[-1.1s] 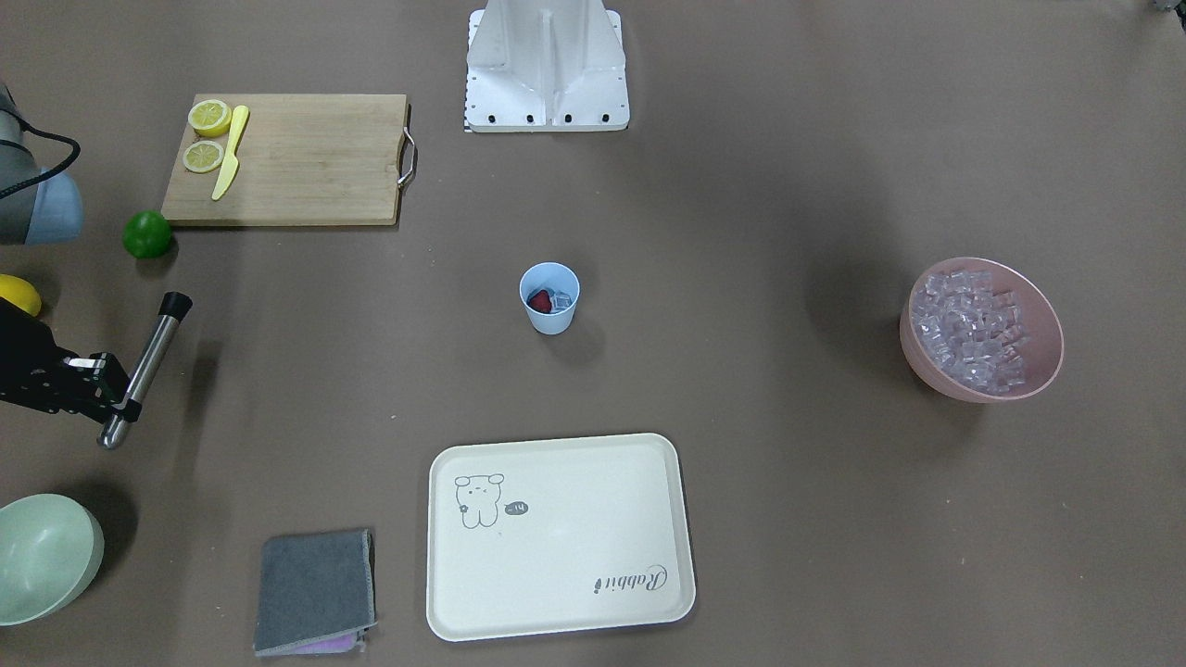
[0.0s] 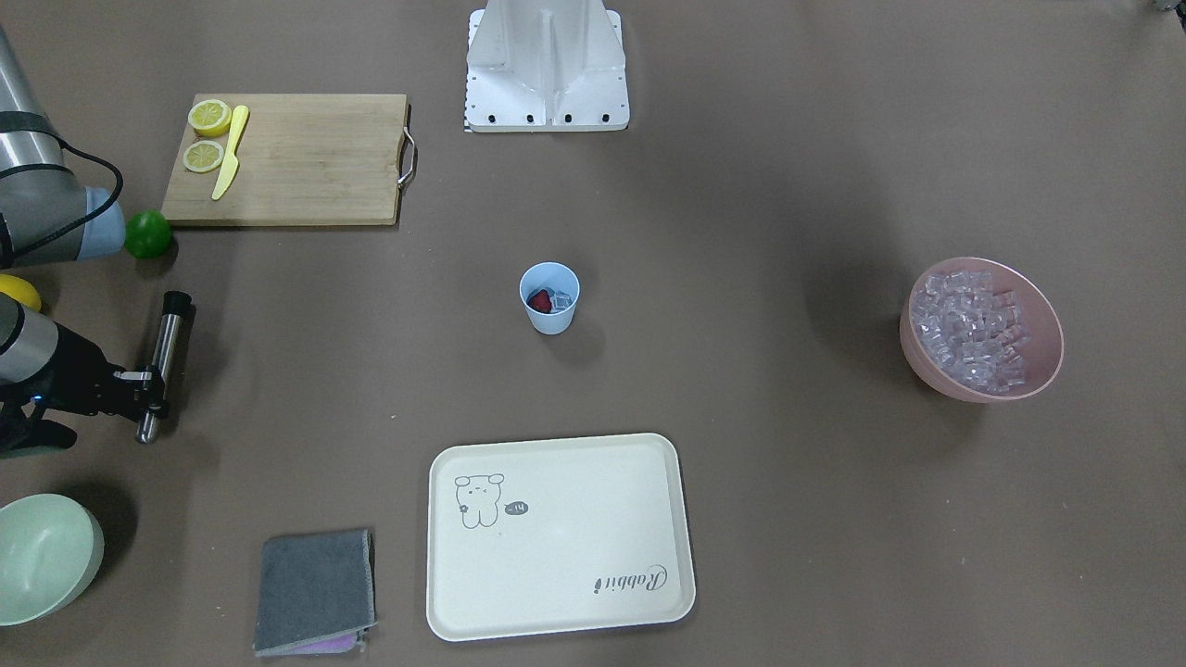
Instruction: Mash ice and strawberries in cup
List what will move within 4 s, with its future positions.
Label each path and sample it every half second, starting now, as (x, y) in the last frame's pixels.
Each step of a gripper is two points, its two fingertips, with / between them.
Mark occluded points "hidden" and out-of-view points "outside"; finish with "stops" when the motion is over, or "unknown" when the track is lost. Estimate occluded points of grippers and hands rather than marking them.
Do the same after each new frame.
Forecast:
robot's right gripper: (165, 415)/(145, 419) (168, 416)/(125, 422) (108, 418)/(38, 425) outside outside outside outside outside outside

